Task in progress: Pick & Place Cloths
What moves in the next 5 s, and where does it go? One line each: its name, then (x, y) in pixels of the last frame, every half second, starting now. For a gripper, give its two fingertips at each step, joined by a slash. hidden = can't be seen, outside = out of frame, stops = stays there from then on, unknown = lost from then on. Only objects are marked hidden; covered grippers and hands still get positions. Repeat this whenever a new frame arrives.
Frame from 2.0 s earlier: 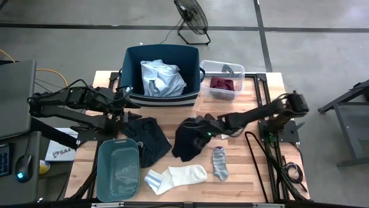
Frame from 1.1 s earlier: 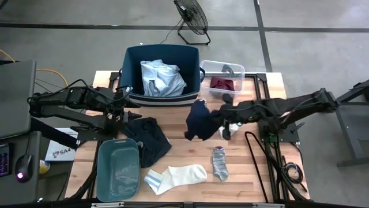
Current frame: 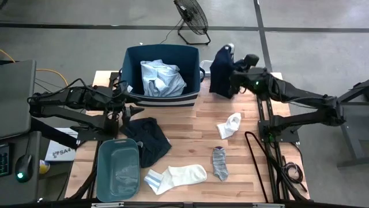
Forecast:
navy blue garment: (223, 72) (223, 68) (221, 69) (220, 75) (220, 76) (219, 78) (218, 80) stops
robot's left gripper: (142, 100)/(144, 108) (141, 99)/(144, 106) (141, 99)/(144, 106) (141, 99)/(144, 106) (141, 99)/(144, 106) (141, 99)/(144, 106) (140, 101)/(144, 108) (140, 101)/(143, 109) (139, 102)/(143, 109) (140, 104)/(144, 111) (147, 116)/(149, 125)
robot's right gripper: (229, 67)/(229, 67) (233, 51)/(233, 51) (224, 62)/(224, 62) (222, 71)/(222, 71) (221, 79)/(221, 79) (221, 83)/(222, 83) (218, 82)/(224, 83) (224, 82)/(230, 83) (228, 91)/(234, 92) (227, 103)/(233, 104) (225, 116)/(230, 115)

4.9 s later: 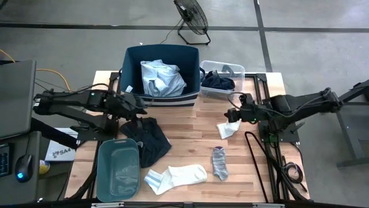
dark slate garment: (147, 140) (147, 140) (147, 140) (147, 140) (148, 141) (155, 143) (170, 138) (196, 123) (211, 108) (214, 99) (215, 96)
robot's left gripper: (147, 114)/(149, 122) (150, 125)/(151, 133) (150, 132)/(148, 144) (150, 134)/(147, 146) (150, 136)/(148, 146) (152, 144)/(152, 144) (172, 138)/(172, 138) (195, 120)/(195, 121) (206, 100)/(206, 101) (209, 90)/(210, 90) (214, 95)/(214, 95)
robot's right gripper: (225, 114)/(231, 114) (225, 122)/(231, 119) (226, 125)/(231, 121) (226, 125)/(231, 121) (226, 125)/(230, 121) (226, 125)/(231, 121) (225, 130)/(229, 124) (222, 125)/(225, 117) (222, 123)/(225, 114) (219, 116)/(225, 103) (200, 107)/(210, 94)

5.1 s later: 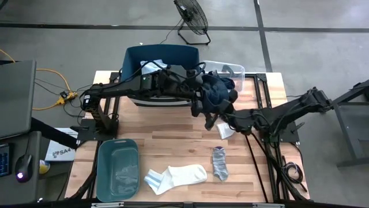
dark slate garment: (215, 95) (213, 97) (213, 98) (221, 92) (230, 78) (230, 72) (227, 74) (223, 77) (222, 77) stops
robot's left gripper: (214, 96)/(214, 96) (212, 101)/(212, 101) (209, 98)/(210, 105) (196, 78)/(199, 94) (171, 76)/(177, 91) (164, 85)/(171, 99) (160, 90)/(169, 104) (160, 95)/(168, 108) stops
robot's right gripper: (198, 105)/(208, 93) (201, 101)/(205, 97) (204, 101)/(204, 101) (216, 95)/(217, 94) (225, 79)/(226, 79) (229, 69)/(229, 68) (219, 78)/(220, 78) (218, 82)/(219, 82) (216, 82)/(222, 83) (223, 76)/(228, 77) (219, 60)/(219, 60)

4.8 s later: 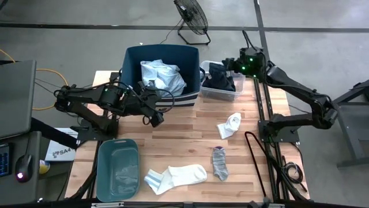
robot's left gripper: (158, 95)/(166, 108) (158, 96)/(166, 109) (158, 96)/(166, 109) (158, 96)/(166, 109) (158, 96)/(166, 109) (158, 96)/(166, 109) (161, 104)/(169, 117) (157, 113)/(163, 124) (156, 118)/(160, 128) (154, 118)/(157, 129) (144, 112)/(146, 123)
robot's right gripper: (222, 62)/(224, 62) (214, 67)/(214, 67) (211, 79)/(211, 79) (211, 76)/(211, 76) (215, 78)/(220, 78) (230, 87)/(236, 86) (233, 100)/(238, 98) (227, 120)/(233, 116) (227, 127)/(233, 122) (230, 130)/(236, 126) (226, 126)/(232, 123)

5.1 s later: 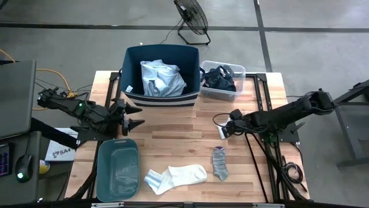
small white sock: (229, 126) (229, 127) (228, 128) (219, 128) (201, 125) (192, 119) (186, 112) (186, 114) (186, 127) (187, 133) (187, 135)
robot's left gripper: (142, 110)/(145, 121) (140, 110)/(142, 120) (140, 110)/(142, 120) (140, 110)/(142, 120) (144, 112)/(145, 123) (157, 116)/(157, 129) (164, 115)/(165, 130) (176, 113)/(179, 129) (186, 117)/(190, 133) (189, 124)/(191, 136) (190, 132)/(190, 133)
robot's right gripper: (226, 127)/(232, 124) (227, 129)/(234, 127) (229, 131)/(232, 131) (222, 132)/(222, 132) (200, 127)/(200, 127) (191, 121)/(191, 121) (188, 115)/(188, 115) (188, 119)/(188, 119) (189, 132)/(189, 132) (191, 138)/(190, 138) (191, 140)/(191, 139)

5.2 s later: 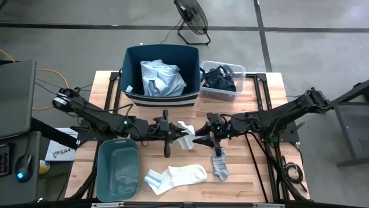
small white sock: (186, 135) (162, 146) (139, 156) (122, 166) stops
robot's left gripper: (189, 132)/(189, 132) (164, 133)/(164, 133) (138, 155)/(138, 155) (123, 163)/(123, 163) (121, 166)/(121, 166) (121, 163)/(122, 168) (123, 162)/(125, 170) (143, 148)/(146, 157) (175, 133)/(176, 144) (181, 134)/(180, 143) (173, 129)/(173, 139)
robot's right gripper: (193, 141)/(192, 137) (200, 144)/(198, 134) (199, 141)/(198, 131) (199, 141)/(199, 132) (199, 141)/(199, 132) (199, 141)/(199, 132) (199, 141)/(199, 132) (205, 146)/(207, 138) (216, 154)/(218, 146) (220, 165)/(222, 155) (221, 166)/(222, 156)

